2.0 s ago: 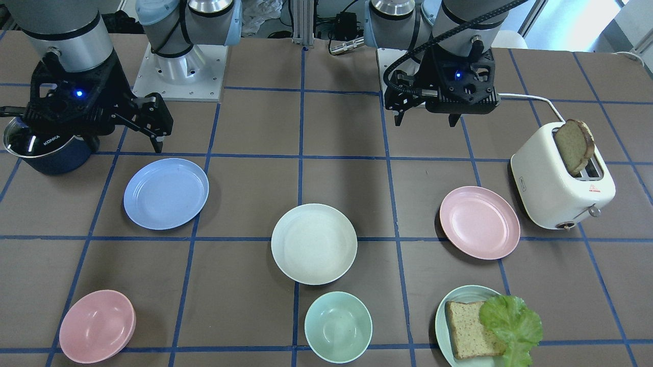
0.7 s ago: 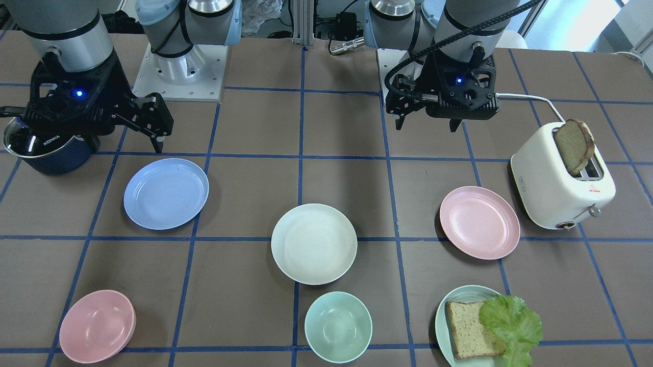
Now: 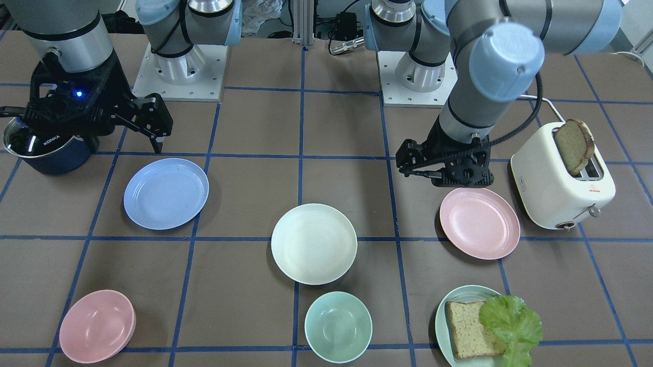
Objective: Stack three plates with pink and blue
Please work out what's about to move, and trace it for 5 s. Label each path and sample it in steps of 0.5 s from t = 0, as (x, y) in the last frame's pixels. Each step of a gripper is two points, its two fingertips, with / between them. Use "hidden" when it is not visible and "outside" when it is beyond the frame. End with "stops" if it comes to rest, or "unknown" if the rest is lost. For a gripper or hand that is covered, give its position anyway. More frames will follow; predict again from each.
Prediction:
pink plate: (480, 222) (480, 222) (476, 221) (467, 221) (454, 223) (411, 230) (367, 233) (323, 237) (320, 238) stops
robot's left gripper: (451, 172)/(408, 171) (455, 204)/(420, 206) (443, 216)/(423, 216) (433, 218)/(431, 218) (415, 219)/(414, 219) (359, 223)/(357, 222) (302, 224)/(300, 224) (283, 230)/(281, 230) (279, 231)/(275, 231) (294, 222)/(265, 221) (355, 178)/(310, 174)
robot's right gripper: (158, 150)/(100, 149) (165, 149)/(108, 149) (168, 148)/(112, 148) (166, 149)/(110, 148) (148, 154)/(93, 151) (123, 165)/(74, 160) (123, 184)/(84, 178) (136, 195)/(102, 189) (142, 194)/(109, 191) (143, 193)/(118, 192) (131, 195)/(129, 195)

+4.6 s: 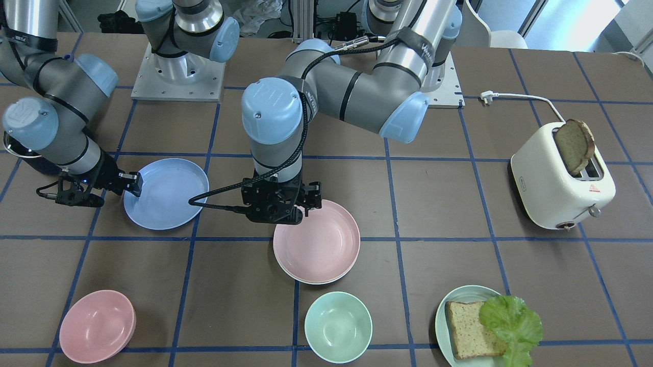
blue plate: (166, 194) (167, 206) (168, 219) (209, 232) (291, 246) (308, 245) (310, 241) (312, 239) stops
robot's left gripper: (303, 215)/(267, 214) (372, 166)/(325, 162) (417, 111)/(368, 109) (444, 104)/(396, 105) (451, 110)/(402, 111) (452, 112)/(403, 113) (452, 112)/(404, 113) (452, 112)/(404, 113) (452, 111)/(404, 113) (453, 111)/(404, 112) (464, 108)/(415, 111)
robot's right gripper: (141, 194)/(121, 192) (130, 195)/(129, 195) (119, 202)/(117, 202) (163, 233)/(161, 233) (254, 235)/(253, 234) (277, 225)/(276, 225) (274, 224)/(273, 224) (271, 223)/(268, 222) (255, 240)/(225, 232) (190, 214)/(143, 208) (176, 146)/(122, 145)

